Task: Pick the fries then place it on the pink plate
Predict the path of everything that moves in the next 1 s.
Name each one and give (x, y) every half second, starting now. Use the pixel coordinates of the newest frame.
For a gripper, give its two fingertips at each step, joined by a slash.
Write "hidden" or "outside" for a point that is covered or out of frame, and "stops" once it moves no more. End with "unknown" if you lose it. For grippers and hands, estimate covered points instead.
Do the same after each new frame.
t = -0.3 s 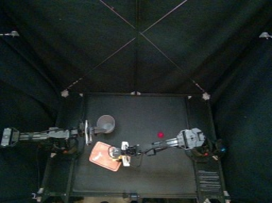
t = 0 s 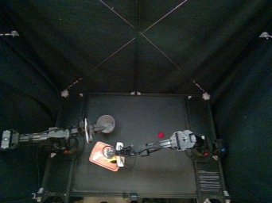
right gripper: (110, 162)/(111, 154) (110, 160)/(111, 150) (122, 155)/(125, 144)

